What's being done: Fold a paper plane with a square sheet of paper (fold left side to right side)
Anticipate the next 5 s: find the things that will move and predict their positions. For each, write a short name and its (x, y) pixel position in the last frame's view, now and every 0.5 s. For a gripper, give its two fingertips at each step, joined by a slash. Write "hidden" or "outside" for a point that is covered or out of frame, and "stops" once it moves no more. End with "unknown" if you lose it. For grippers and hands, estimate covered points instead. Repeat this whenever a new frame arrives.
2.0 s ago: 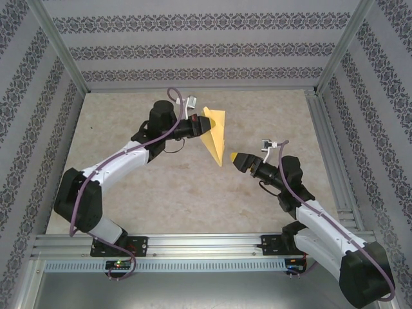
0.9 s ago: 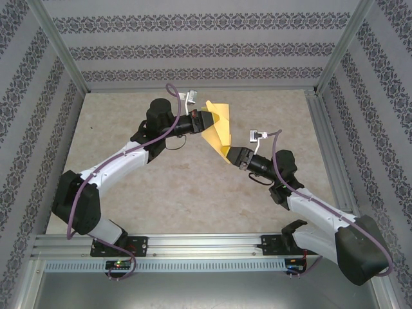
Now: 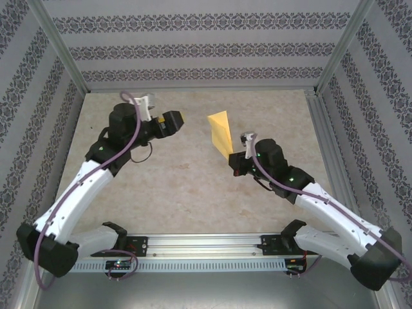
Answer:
yellow paper sheet: (221, 133) (218, 151) (210, 164) (211, 164) (211, 164) (211, 164) (213, 166) (215, 168) (216, 170) stops
robot's left gripper: (167, 122)/(183, 117) (128, 141)/(149, 131) (128, 145)/(149, 135) (136, 149)/(155, 141) (180, 163)/(194, 157) (201, 163)/(208, 160) (208, 158)/(209, 158) (210, 160)/(210, 160) (211, 162)/(211, 162) stops
robot's right gripper: (228, 158)/(228, 158) (232, 168)/(232, 168) (213, 180)/(217, 173) (193, 192)/(206, 178) (229, 163)/(251, 160) (245, 164)/(257, 169) (240, 167)/(249, 171) (232, 166)/(237, 170) (227, 165)/(229, 169) (225, 159)/(226, 162) (226, 162)/(226, 162)

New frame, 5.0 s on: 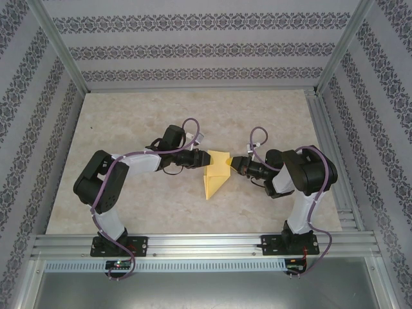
robot's left gripper: (209, 164)/(212, 163) (184, 154)/(197, 156) (204, 182)/(216, 190) (210, 185)/(222, 193) (212, 186)/(221, 192) (212, 186)/(218, 190) (215, 188)/(215, 188) (217, 186)/(217, 186) (220, 185)/(221, 185) stops
robot's right gripper: (226, 162)/(226, 162) (224, 166)/(224, 166) (226, 169)/(226, 169) (225, 169)/(225, 169) (224, 170)/(224, 170) (224, 172)/(224, 172) (224, 170)/(225, 172) (235, 159)/(240, 163) (235, 164)/(239, 171) (227, 167)/(231, 174) (227, 171)/(227, 171)

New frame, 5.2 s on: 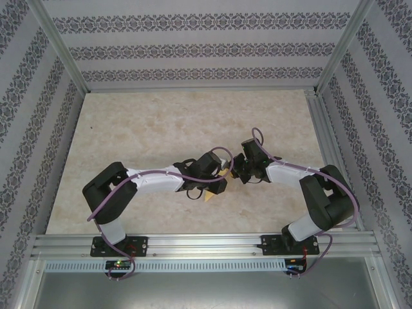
robot's left gripper: (220, 185)/(224, 186) (208, 185)/(219, 191) (209, 187)/(218, 193) (210, 189)/(216, 193) (209, 189)/(215, 193) (210, 190)/(218, 195) (209, 196)/(214, 199) (208, 196)/(212, 198) (207, 199)/(210, 200) stops

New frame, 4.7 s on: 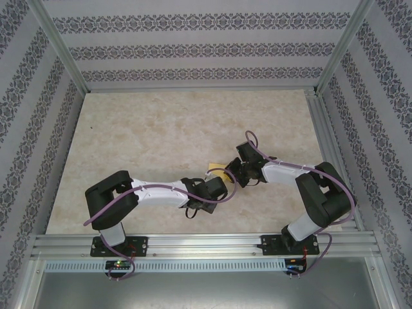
robot's right gripper: (226, 176)/(226, 176) (227, 168)/(230, 173) (236, 172)/(239, 175) (219, 184)/(220, 185) (214, 185)/(216, 187) (211, 183)/(213, 185) stops

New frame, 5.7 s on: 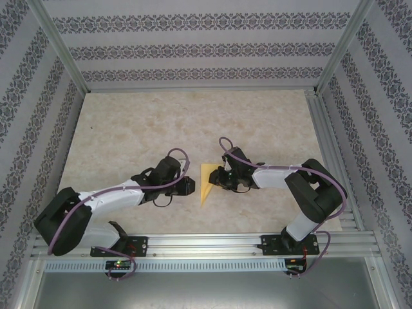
robot's left gripper: (192, 187)/(195, 187) (202, 189)/(202, 189) stops
robot's right gripper: (210, 182)/(214, 184) (210, 182)/(214, 184) (210, 182)/(214, 184) (211, 181)/(216, 183) (211, 180)/(214, 182) (209, 178)/(212, 180) (206, 178)/(209, 179) (206, 178)/(208, 179) (206, 175)/(209, 177) (226, 181)/(229, 182) (225, 186)/(227, 187)

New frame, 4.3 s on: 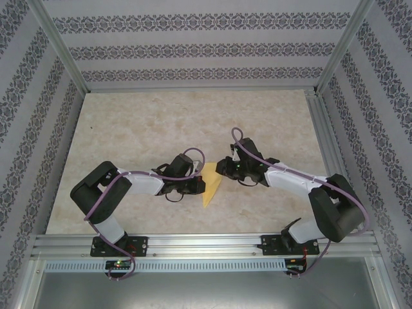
robot's left gripper: (204, 189)/(204, 189) (204, 189)/(204, 189) (204, 189)/(204, 189) (204, 188)/(204, 188) (204, 188)/(204, 188) (204, 188)/(204, 188) (204, 188)/(204, 188) (204, 188)/(204, 188) (203, 188)/(204, 188) (194, 183)/(197, 183) (209, 186)/(210, 186)
robot's right gripper: (216, 171)/(219, 172) (228, 185)/(230, 186) (222, 184)/(224, 185) (218, 180)/(220, 181) (214, 178)/(215, 179) (211, 178)/(212, 179) stops

